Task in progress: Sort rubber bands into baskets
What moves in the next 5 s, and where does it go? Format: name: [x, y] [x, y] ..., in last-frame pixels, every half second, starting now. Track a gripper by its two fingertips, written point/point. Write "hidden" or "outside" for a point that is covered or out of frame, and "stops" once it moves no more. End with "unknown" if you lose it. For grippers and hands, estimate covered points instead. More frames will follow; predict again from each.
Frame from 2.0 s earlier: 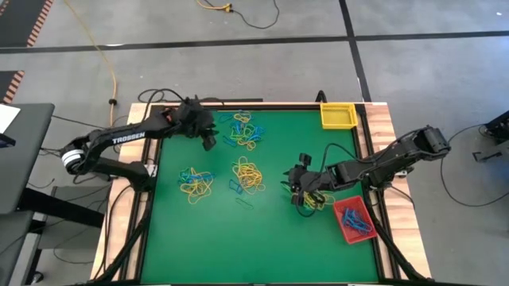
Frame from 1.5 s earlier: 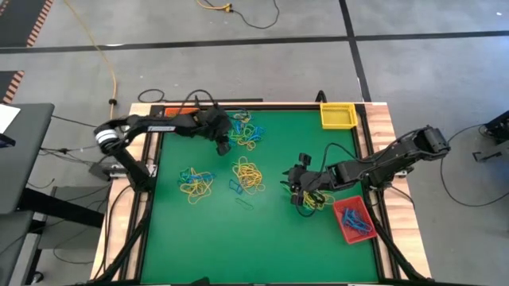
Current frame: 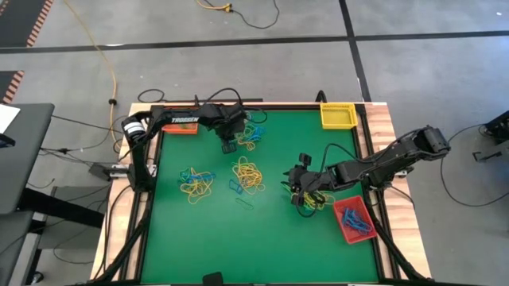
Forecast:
green rubber band: [236, 134] [216, 129] [195, 124] [187, 121] stops
robot's left gripper: [230, 137]/[230, 137] [221, 119]/[221, 119] [200, 113]/[200, 113] [184, 121]/[184, 121] [180, 124]/[182, 126] [183, 133]/[187, 137] [182, 152]/[185, 156] [179, 168]/[182, 172] [188, 167]/[192, 171] [187, 170]/[191, 174] [190, 175]/[190, 175]

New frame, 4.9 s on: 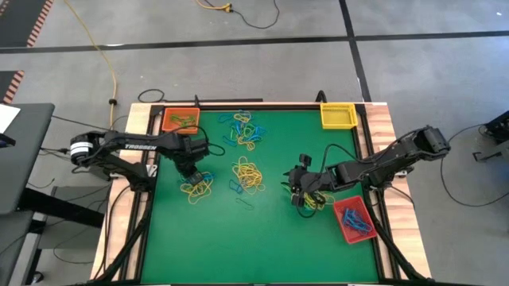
green rubber band: [185, 173] [183, 156] [182, 138] [181, 121] [182, 122] [182, 123] [182, 123] [182, 123] hidden [182, 123] [182, 123]
robot's left gripper: [190, 174]/[190, 175] [194, 168]/[194, 168] [198, 133]/[198, 133] [187, 112]/[187, 112] [186, 118]/[186, 118] [182, 118]/[185, 120] [195, 118]/[199, 121] [222, 120]/[225, 124] [229, 132]/[232, 136] [229, 132]/[233, 135] [230, 128]/[234, 131]

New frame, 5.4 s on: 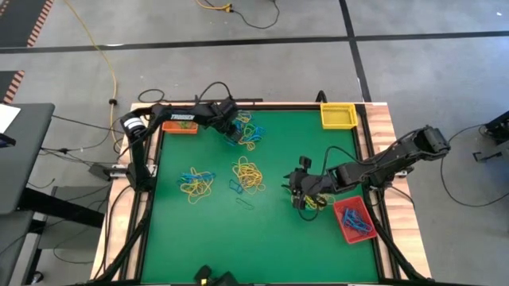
green rubber band: hidden hidden [215, 123] [189, 116] [183, 123] [182, 122] [181, 122] [181, 122] [181, 122] hidden hidden
robot's left gripper: [230, 132]/[233, 135] [229, 133]/[229, 133] [203, 113]/[203, 113] [182, 106]/[182, 106] [177, 120]/[177, 120] [175, 115]/[177, 118] [175, 109]/[180, 112] [183, 103]/[188, 106] [192, 109]/[196, 113] [201, 122]/[205, 127] [206, 131]/[209, 137]

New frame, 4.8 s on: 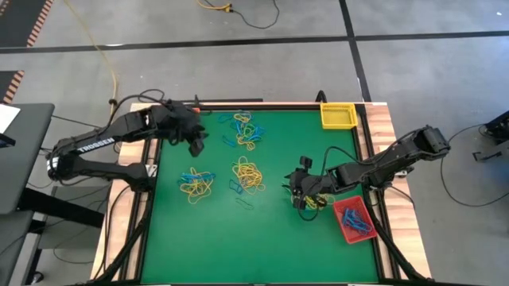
yellow rubber band: [251, 176] [251, 176] [251, 176] [251, 176] [251, 176] [251, 175] [253, 171] [254, 167] [264, 155] [282, 141] hidden
robot's right gripper: [283, 186]/[284, 178] [269, 191]/[270, 183] [253, 183]/[254, 175] [248, 180]/[249, 173] [249, 178]/[249, 174] [249, 175]/[249, 171] [246, 176]/[246, 174] [252, 171]/[252, 170] [264, 150]/[265, 149] [295, 128]/[295, 128] [320, 113]/[321, 112]

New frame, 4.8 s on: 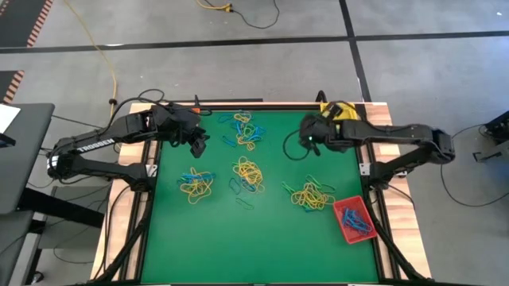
robot's right gripper: [311, 118]/[312, 117] [335, 107]/[336, 106] [344, 105]/[345, 105] [342, 114]/[343, 113] [340, 116]/[345, 112] [338, 109]/[347, 104] [333, 118]/[341, 114] [322, 117]/[329, 114] [290, 147]/[293, 140] [270, 171]/[272, 162] [259, 176]/[260, 168]

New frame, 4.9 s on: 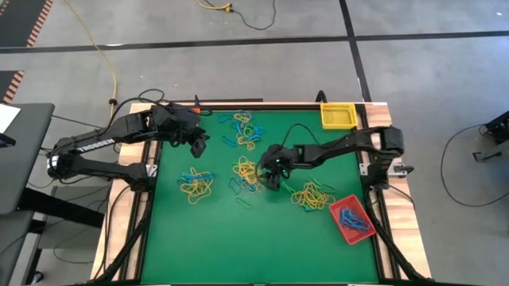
robot's right gripper: [260, 176]/[261, 168] [257, 174]/[258, 170] [257, 174]/[258, 169] [256, 175]/[257, 171] [256, 176]/[258, 169] [256, 176]/[257, 169] [257, 173]/[257, 170] [258, 165]/[258, 164] [258, 162]/[259, 160] [258, 152]/[258, 151] [264, 163]/[264, 162]

